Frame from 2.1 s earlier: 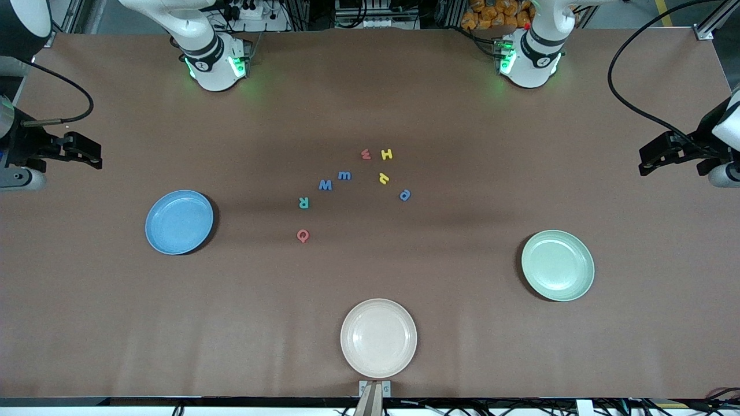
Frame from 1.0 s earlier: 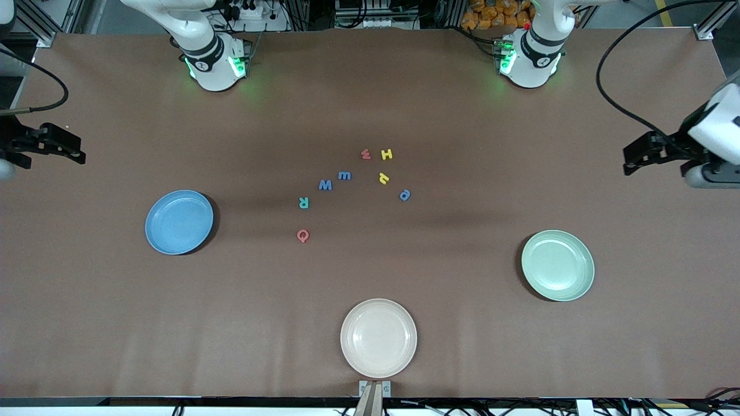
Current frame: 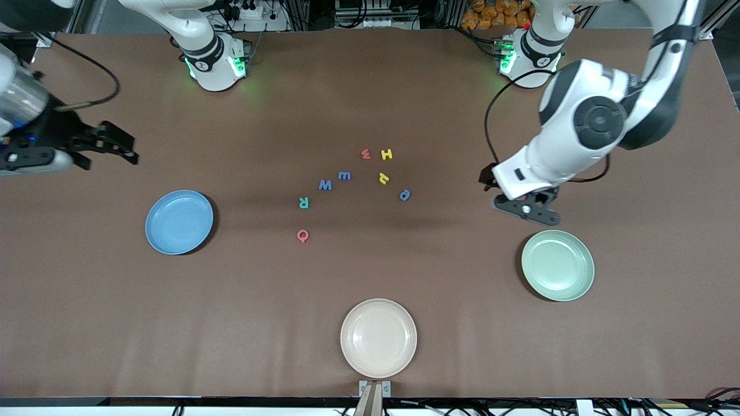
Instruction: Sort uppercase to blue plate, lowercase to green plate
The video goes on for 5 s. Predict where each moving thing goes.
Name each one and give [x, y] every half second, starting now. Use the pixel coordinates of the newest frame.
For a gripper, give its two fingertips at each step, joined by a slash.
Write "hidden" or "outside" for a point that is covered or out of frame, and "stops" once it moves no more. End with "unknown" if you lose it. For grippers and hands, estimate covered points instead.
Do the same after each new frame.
robot's left gripper: [487, 189]/[524, 201] [443, 179]/[473, 195] [422, 185]/[449, 202] [404, 191]/[429, 207] [396, 193]/[418, 205] [399, 194]/[418, 204] [399, 193]/[417, 201] [397, 194]/[413, 201] [397, 193]/[411, 199] [402, 197]/[410, 200] [451, 223]/[460, 225]
robot's right gripper: [93, 166]/[136, 161] [183, 163]/[222, 164] [230, 187]/[262, 191] [267, 209]/[296, 217] [286, 226]/[313, 236] [282, 235]/[309, 244] [288, 239]/[311, 245] [289, 238]/[309, 243] stops

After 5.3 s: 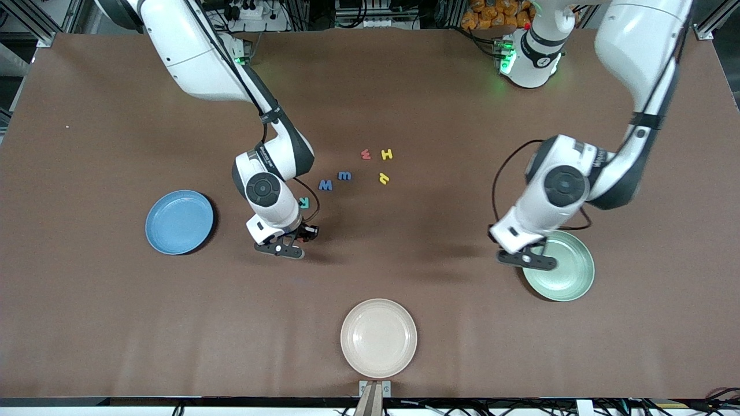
robot's left gripper: [503, 246]/[514, 247] [547, 257]/[557, 258] [554, 261]/[573, 262] [531, 254]/[566, 259] [449, 220]/[484, 224] [386, 187]/[418, 181] [367, 183]/[394, 173] [371, 182]/[396, 167] [375, 185]/[395, 170] [375, 184]/[392, 171] [380, 182]/[387, 176]
robot's right gripper: [295, 236]/[306, 238] [290, 232]/[301, 233] [258, 237]/[271, 236] [207, 231]/[219, 228] [174, 219]/[185, 215] [172, 211]/[184, 206] [165, 213]/[189, 204] [202, 210]/[228, 206] [249, 205]/[275, 205] [285, 199]/[308, 200] [286, 203]/[309, 204]

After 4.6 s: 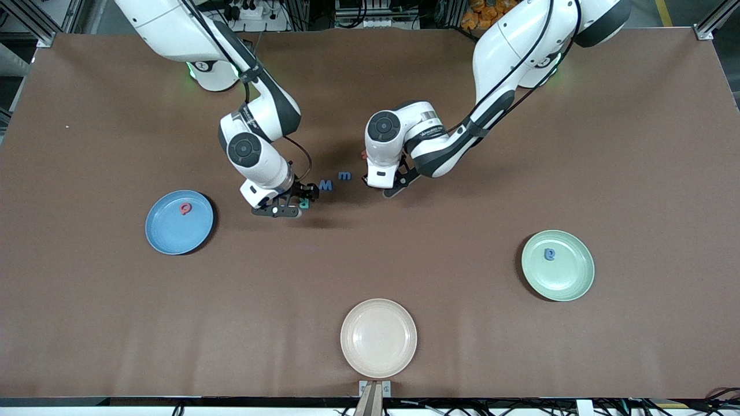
robot's left gripper: [376, 183]/[391, 172] [380, 182]/[386, 177] [394, 205]/[401, 200] [451, 239]/[459, 236] [528, 259]/[537, 257] [553, 259]/[566, 259] [536, 262]/[569, 262] [474, 240]/[509, 239] [403, 201]/[434, 192] [362, 178]/[390, 166] [348, 162]/[374, 151]
robot's right gripper: [288, 198]/[312, 199] [285, 203]/[309, 205] [289, 204]/[311, 207] [292, 205]/[309, 207] [295, 206]/[307, 207] [296, 207]/[305, 207] [295, 207]/[304, 208] [287, 209]/[296, 210] [250, 221]/[259, 220] [200, 228]/[209, 225] [172, 230]/[181, 227]

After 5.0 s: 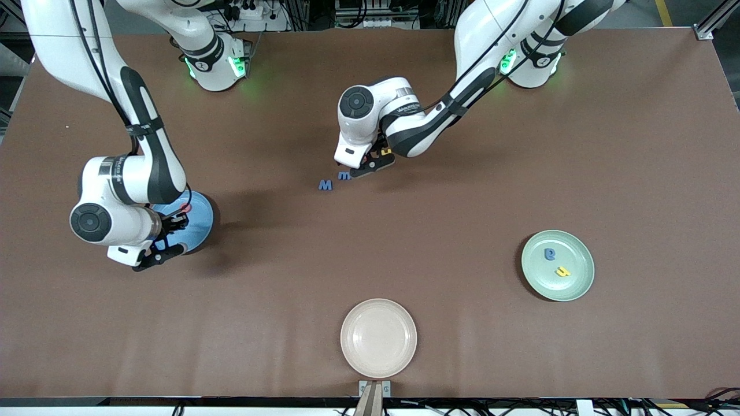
robot's left gripper: [348, 163]/[374, 152] [350, 157]/[376, 147] [351, 156]/[375, 149] [354, 157]/[375, 151] [355, 158]/[374, 154] [360, 157]/[371, 155] [366, 169]/[374, 167] [413, 208]/[422, 205] [489, 235]/[498, 233] [551, 248]/[561, 248] [547, 257]/[565, 257]
robot's right gripper: [173, 230]/[182, 227] [176, 235]/[185, 231] [174, 234]/[182, 230] [172, 237]/[180, 232] [170, 236]/[183, 229] [162, 241]/[185, 231] [193, 232]/[217, 226] [250, 209]/[274, 207] [297, 185]/[320, 186] [308, 181]/[330, 182] [312, 183]/[334, 185]

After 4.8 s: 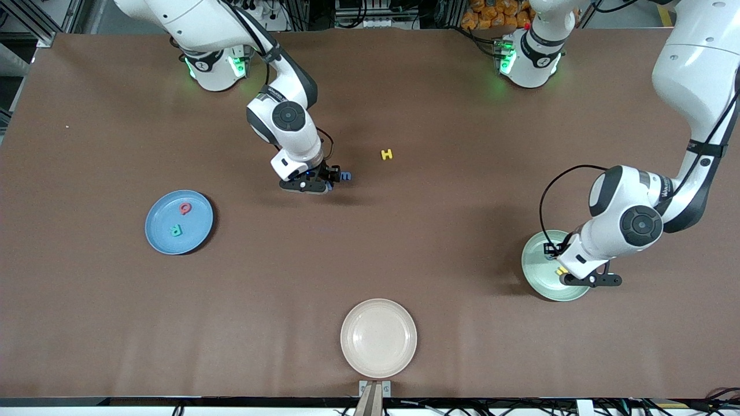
robot's left gripper: [552, 255]/[563, 255] [538, 259]/[565, 260] [507, 251]/[534, 251] [488, 247]/[516, 244] [472, 239]/[500, 237] [428, 217]/[455, 211] [424, 214]/[450, 208] [426, 215]/[453, 208] [433, 219]/[459, 211] stops

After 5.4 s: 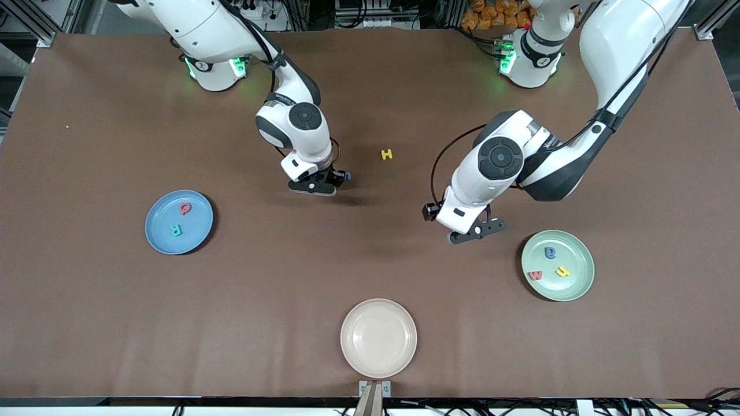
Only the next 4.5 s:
robot's left gripper: [432, 218]/[458, 210] [416, 209]/[442, 201] [403, 204]/[427, 195] [381, 191]/[401, 176] [353, 188]/[367, 169] [335, 183]/[343, 165] [343, 189]/[348, 169] stops
robot's right gripper: [318, 188]/[330, 190] [314, 192]/[327, 193] [289, 206]/[302, 205] [256, 216]/[270, 213] [203, 230]/[216, 224] [193, 223]/[204, 216] [192, 221]/[203, 213] [187, 224]/[207, 210] [186, 222]/[209, 209] [196, 220]/[219, 209]

